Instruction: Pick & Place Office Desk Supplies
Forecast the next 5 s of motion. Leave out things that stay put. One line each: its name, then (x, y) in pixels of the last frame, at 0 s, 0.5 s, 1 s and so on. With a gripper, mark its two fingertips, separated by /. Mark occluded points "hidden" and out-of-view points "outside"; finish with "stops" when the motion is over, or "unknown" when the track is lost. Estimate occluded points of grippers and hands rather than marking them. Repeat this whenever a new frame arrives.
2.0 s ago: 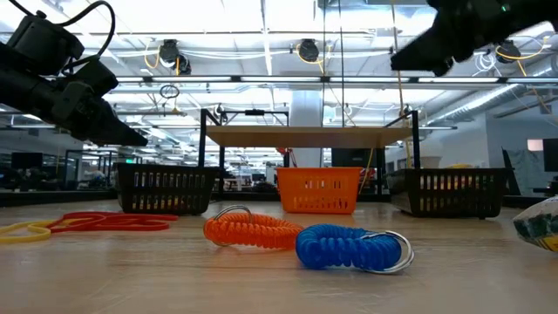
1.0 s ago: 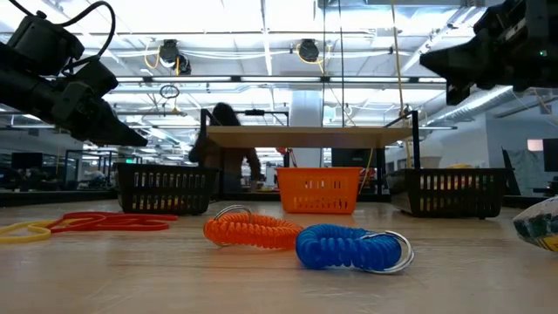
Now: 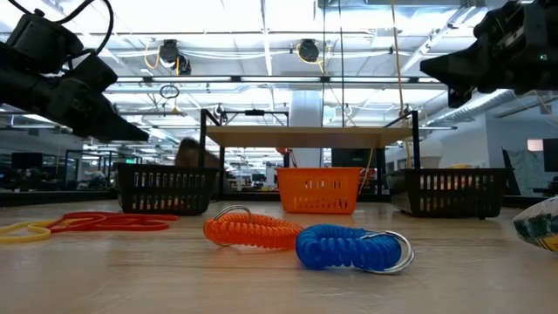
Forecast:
red rubber band: (124, 222) (124, 222) (124, 222) (124, 222) (124, 222) (124, 222) (135, 124) (146, 26) (125, 32) (107, 65) (108, 90)
robot's left gripper: (148, 137)/(148, 137) (144, 140)/(144, 140) (88, 127)/(87, 126) (121, 130)/(91, 120) (171, 184)/(146, 187) (164, 222)/(140, 229) (163, 223)/(162, 224) (169, 11)/(168, 11) outside (119, 20)/(119, 20) (124, 60)/(124, 60)
robot's right gripper: (424, 74)/(424, 74) (423, 83)/(422, 83) (423, 83)/(422, 84) (422, 83)/(422, 83) (423, 85)/(423, 85) stops

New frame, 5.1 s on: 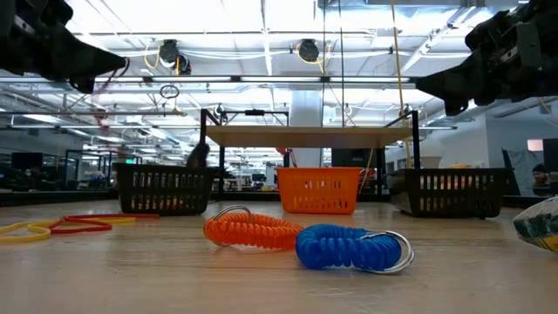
red rubber band: (109, 94) (138, 63) (160, 123) (164, 179) (165, 177) (156, 166) (162, 191) (164, 201) stops
robot's left gripper: (124, 61)/(124, 61) (137, 16)/(137, 16) (175, 108)/(175, 108) (168, 178)/(168, 178) (171, 168)/(167, 167) (182, 117)/(174, 107) (154, 53)/(146, 42) (135, 72)/(135, 72) (133, 90)/(132, 89) (135, 44)/(135, 44) (203, 53)/(202, 51)

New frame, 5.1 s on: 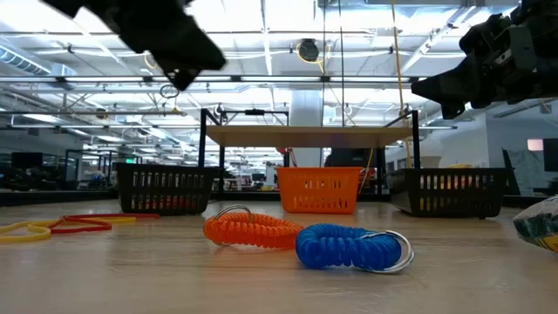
orange coil keychain: (252, 229) (252, 229) (250, 191) (245, 97) (241, 2) (195, 30) (173, 62) (245, 108) (316, 155) (317, 178) (317, 201)
robot's left gripper: (223, 64)/(221, 60) (241, 177)/(236, 161) (264, 230)/(271, 233) (251, 238)/(251, 239) (243, 8)/(243, 8) (153, 44)/(153, 44) (161, 54)/(161, 54) (270, 25)/(270, 25) (309, 145)/(309, 145) (308, 154)/(314, 151) (287, 35)/(293, 20)
robot's right gripper: (418, 94)/(418, 94) (418, 94)/(418, 94) (421, 92)/(421, 92) (422, 91)/(422, 91) (425, 87)/(425, 87) (424, 84)/(424, 84) (424, 85)/(424, 85) (424, 85)/(424, 85) (425, 87)/(425, 87) (425, 90)/(425, 90) (435, 83)/(435, 84)

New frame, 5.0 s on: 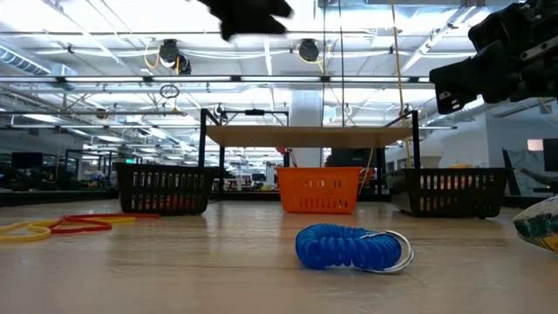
robot's left gripper: (287, 35)/(293, 20) (183, 25)/(183, 24) (174, 51)/(174, 51) (148, 58)/(148, 57) (145, 81)/(145, 81) (143, 78)/(143, 78) (143, 80)/(143, 78) (141, 77)/(140, 75) (140, 86)/(139, 84) stops
robot's right gripper: (435, 83)/(435, 84) (433, 72)/(433, 73) (435, 80)/(434, 80) (434, 79)/(434, 80) (434, 79)/(434, 79) (437, 58)/(436, 58) (433, 26)/(433, 26) (519, 12)/(495, 29) outside/(518, 121) outside/(553, 185) outside

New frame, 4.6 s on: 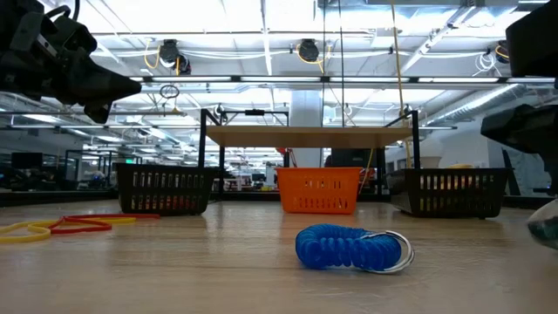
yellow and green plastic packet: (555, 224) (543, 219) (542, 35) hidden hidden (491, 9) (466, 12) (446, 85) (431, 146) (436, 156) (441, 167)
robot's left gripper: (140, 87)/(139, 85) (140, 87)/(139, 86) (140, 88)/(139, 86) (140, 88)/(139, 86) (140, 88)/(139, 86) (139, 93)/(138, 92) (139, 93)/(138, 92) (140, 95)/(139, 94) (140, 96)/(139, 95) (140, 96)/(139, 95) (139, 102)/(138, 101)
robot's right gripper: outside outside outside/(506, 68) outside outside outside outside (415, 95)/(412, 97) (435, 136)/(433, 137) (441, 139)/(438, 140) (412, 26)/(404, 40)

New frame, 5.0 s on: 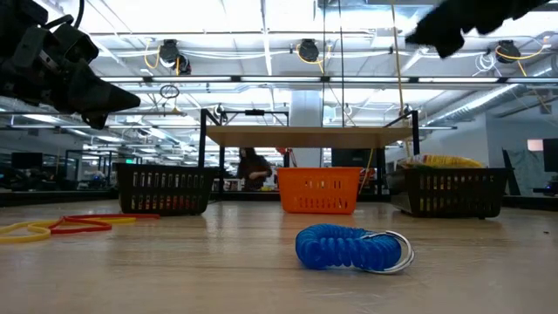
red rubber band: (94, 222) (94, 222) (94, 222) (94, 222) (94, 222) (94, 222) (94, 222) (94, 222) (97, 209) (91, 215) (83, 229)
yellow rubber band: (40, 229) (40, 229) (40, 229) (40, 229) (40, 229) (40, 229) (40, 229) (40, 229) (50, 112) (94, 39) (117, 53)
robot's left gripper: (139, 102)/(138, 101) (139, 103)/(139, 102) (139, 101)/(138, 100) (139, 102)/(138, 101) (126, 117)/(126, 117) (11, 159)/outside (24, 221)/outside (5, 265)/outside outside outside (114, 6)/(114, 6)
robot's right gripper: (412, 26)/(404, 40) outside (453, 13)/(453, 13) (454, 28)/(454, 28) (449, 44)/(449, 45) (450, 48)/(450, 48) (450, 55)/(450, 55) stops

